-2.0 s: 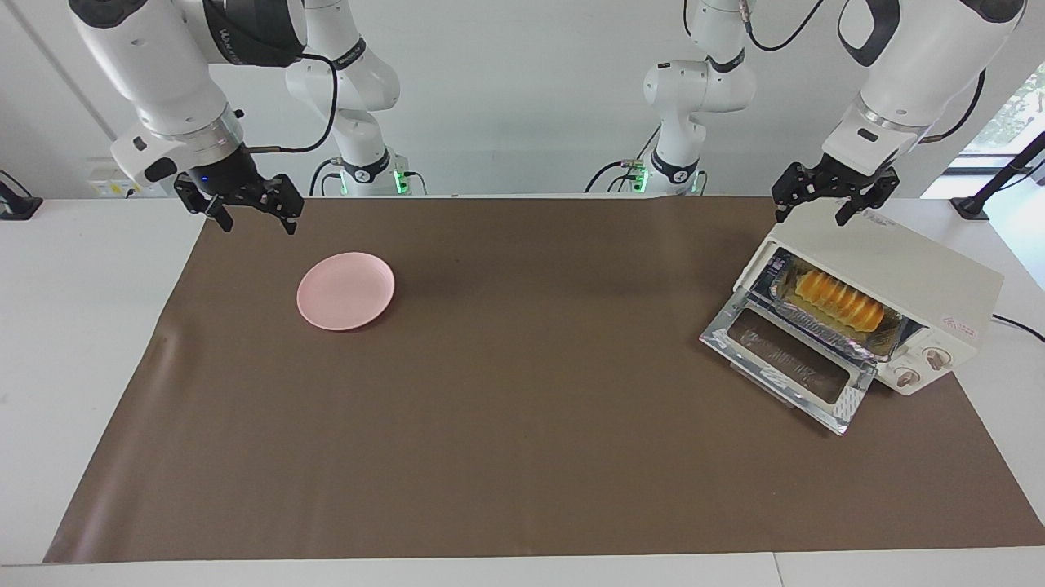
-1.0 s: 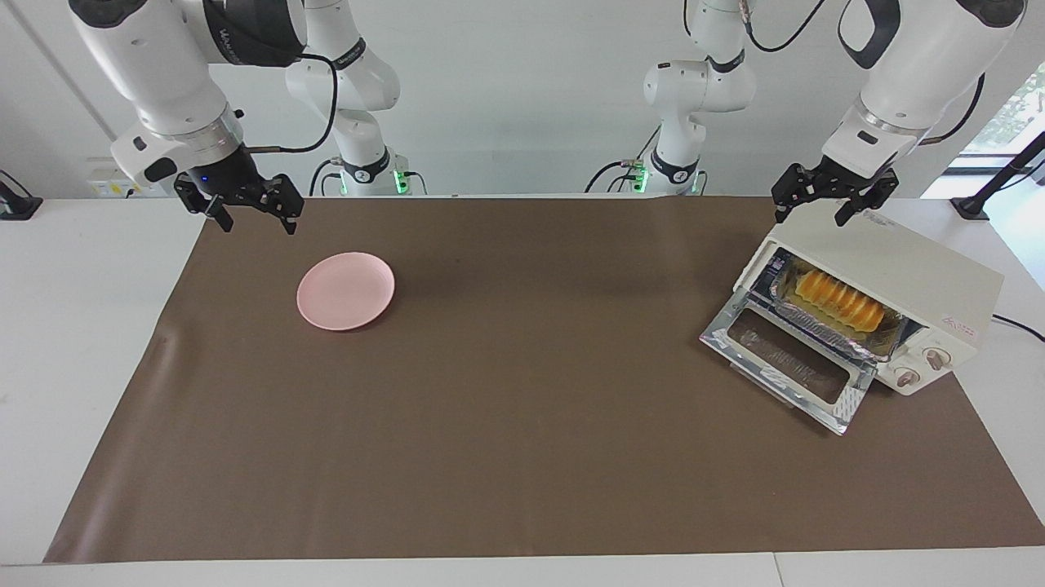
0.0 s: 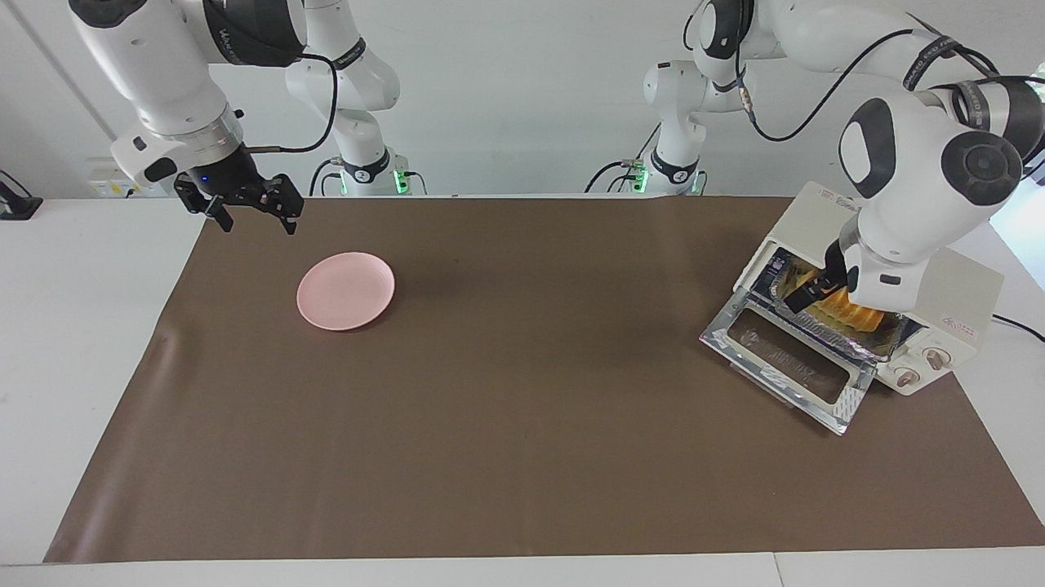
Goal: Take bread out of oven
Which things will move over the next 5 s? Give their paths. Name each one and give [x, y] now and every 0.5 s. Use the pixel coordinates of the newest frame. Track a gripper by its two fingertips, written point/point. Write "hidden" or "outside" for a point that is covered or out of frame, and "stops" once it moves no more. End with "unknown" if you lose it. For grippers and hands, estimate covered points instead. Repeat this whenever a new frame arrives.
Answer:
ridged yellow bread: [839, 300] [839, 300] [839, 300] [839, 300] [839, 300] [837, 305] [830, 318] [770, 347] [663, 349] [580, 338] [541, 334]
foil tray: [834, 307] [834, 307] [834, 307] [834, 307] [834, 307] [832, 312] [827, 326] [762, 352] [659, 352] [574, 338] [531, 330]
robot's left gripper: [794, 306]/[838, 278] [814, 349]/[849, 313] [809, 352]/[837, 314] [794, 354]/[817, 316] [786, 356]/[808, 320] [796, 346]/[802, 335] [793, 348]/[793, 348] [729, 367]/[729, 366] [600, 363]/[601, 362] [544, 354]/[545, 353] [486, 325]/[487, 325]

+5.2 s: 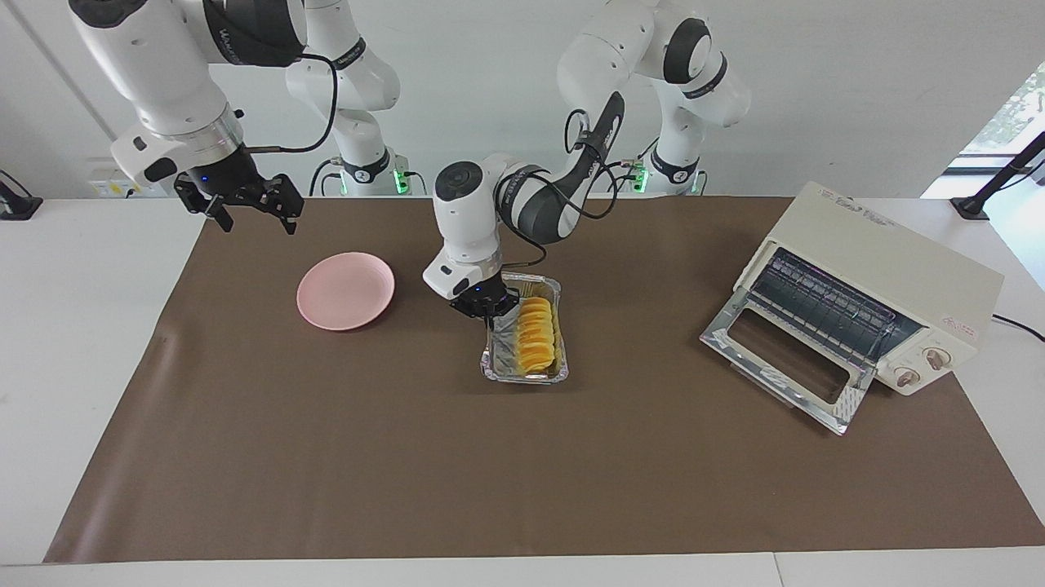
ridged yellow bread: [536, 334] [525, 333] [522, 333] [522, 333] [522, 333] [522, 333] [522, 333] [522, 334] [479, 350] [407, 367] [349, 378]
foil tray: [524, 329] [512, 329] [508, 329] [508, 329] [508, 329] [508, 329] [508, 329] [506, 330] [461, 346] [385, 364] [326, 376]
robot's left gripper: [487, 324]/[488, 324] [476, 318]/[477, 318] [463, 322]/[496, 323] [484, 330]/[534, 326] [671, 302]/[727, 295] [803, 256]/[862, 254] [815, 212]/[870, 211] [808, 208]/[862, 208] [803, 207]/[858, 207] [799, 209]/[856, 209] [792, 220]/[847, 220]
robot's right gripper: [230, 227]/[289, 230] [230, 227]/[289, 230] [220, 224]/[278, 228] [239, 232]/[298, 231] [342, 278]/[397, 273] [425, 310]/[472, 309] [460, 324]/[501, 326] [473, 330]/[482, 331] [442, 343]/[443, 343] [344, 363]/[345, 363] [296, 377]/[297, 377]

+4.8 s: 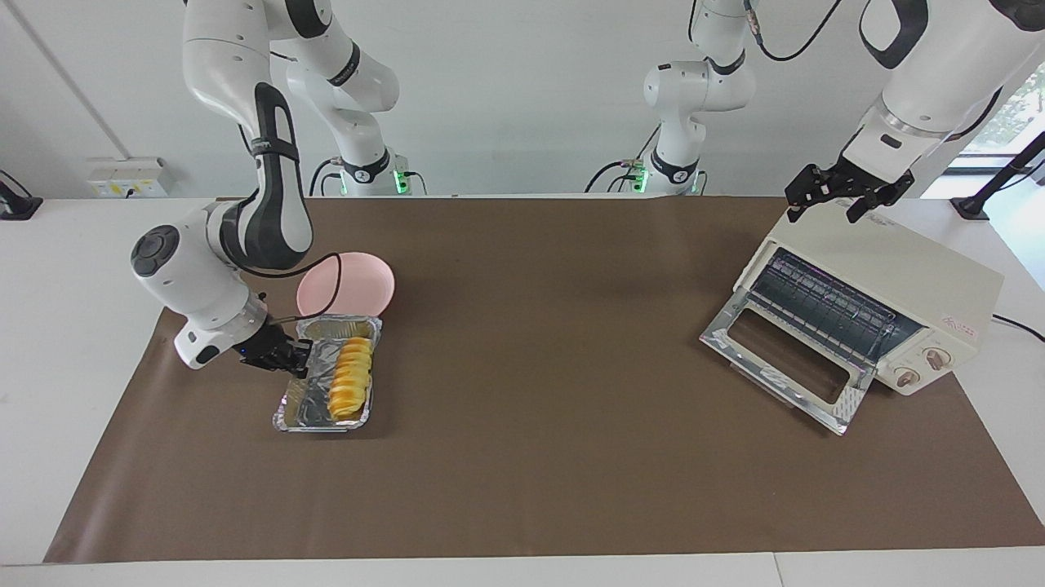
ridged yellow bread: [351, 377] [344, 380] [343, 380] [343, 380] [343, 380] [337, 380] [334, 340] [353, 274] [350, 275] [350, 281] [354, 286]
robot's right gripper: [302, 374]/[303, 374] [295, 377]/[298, 376] [273, 380]/[311, 376] [310, 380]/[354, 376] [322, 380]/[354, 378] [333, 382]/[339, 382] [327, 334]/[331, 333] [350, 274]/[354, 274] [349, 274]/[353, 274] [348, 280]/[352, 280] [350, 284]/[356, 284]

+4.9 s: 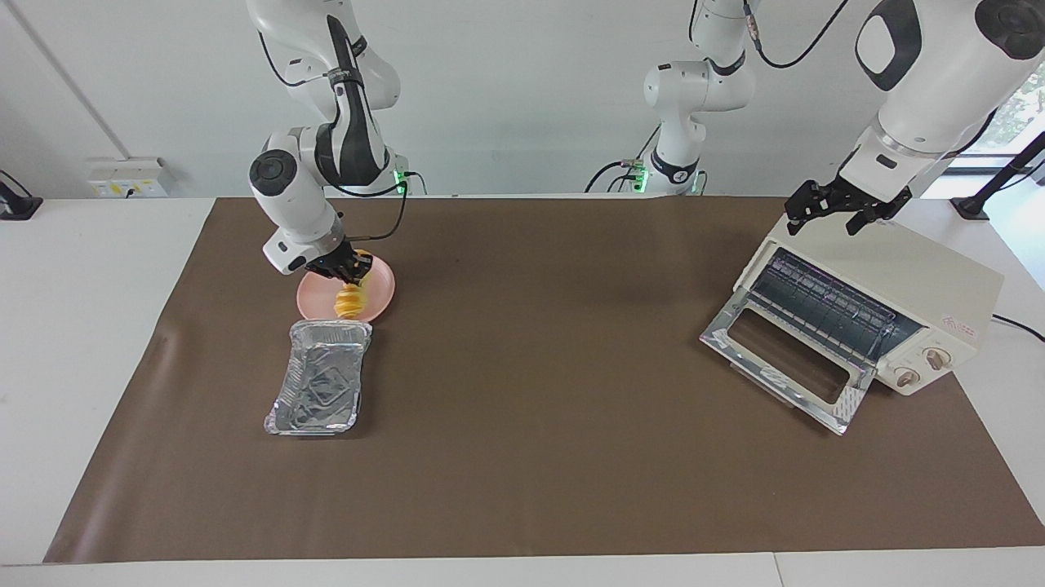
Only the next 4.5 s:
robot's right gripper: [351, 284]/[355, 284] [339, 285]/[370, 285] [308, 267]/[358, 265] [280, 235]/[336, 232] [235, 235]/[293, 237] [225, 233]/[284, 236] [198, 229]/[257, 231] [208, 222]/[264, 224] stops

